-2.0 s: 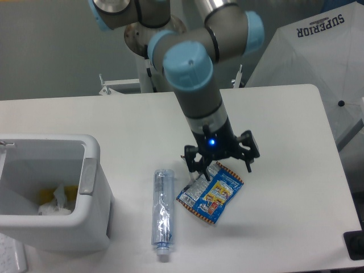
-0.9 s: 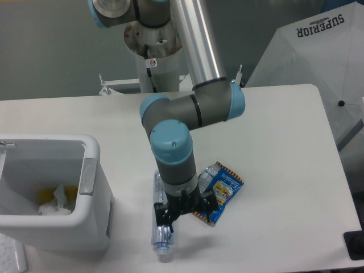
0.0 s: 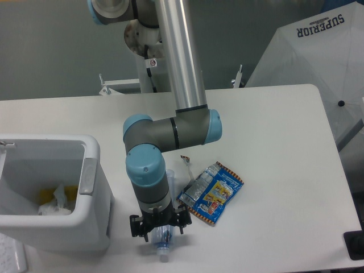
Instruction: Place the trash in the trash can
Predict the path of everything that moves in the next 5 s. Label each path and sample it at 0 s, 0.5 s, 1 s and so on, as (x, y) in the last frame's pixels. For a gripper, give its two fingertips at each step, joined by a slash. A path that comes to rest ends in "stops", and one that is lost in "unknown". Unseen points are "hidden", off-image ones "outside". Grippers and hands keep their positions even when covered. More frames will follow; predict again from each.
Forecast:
clear plastic bottle: (163, 213) (164, 213) (163, 213) (161, 214) (168, 213) (191, 202) (172, 178) (106, 161) (53, 175) (23, 198) (52, 204)
gripper: (180, 232)/(148, 239) (177, 233)/(145, 239) (174, 235)/(150, 240) (175, 236)/(152, 239) (177, 235)/(156, 238) (229, 229)/(201, 237) (218, 183)/(184, 195) (122, 175)/(81, 181) (68, 194)/(25, 196) (35, 220)/outside (43, 203)/outside

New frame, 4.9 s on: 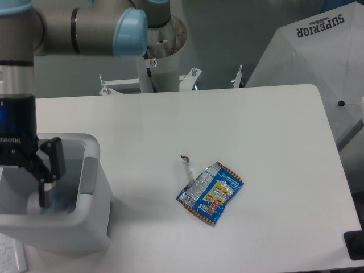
blue snack wrapper: (210, 192) (210, 192) (210, 192) (210, 192) (210, 192) (210, 192) (212, 193) (205, 214) (184, 215) (146, 176) (69, 146)
gripper: (43, 208)/outside (158, 166)/(109, 174) (216, 150)/(180, 152) (213, 162)/(184, 156) (208, 166)/(180, 161) (197, 168)/(189, 167) (196, 170)/(196, 170) (210, 187)/(210, 187) (199, 174)/(199, 174) (114, 132)/(114, 132) (18, 98)/(18, 98)

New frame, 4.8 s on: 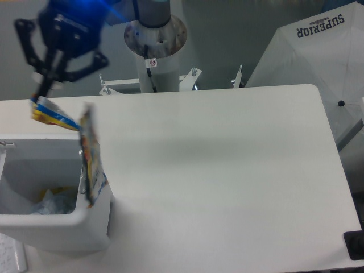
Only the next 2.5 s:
blue snack wrapper: (85, 151) (36, 138) (32, 152) (50, 181) (61, 182) (67, 187)
gripper: (41, 104)/(41, 104) outside outside (20, 147)/(20, 147) (70, 166)/(22, 148) (144, 144)/(97, 144)

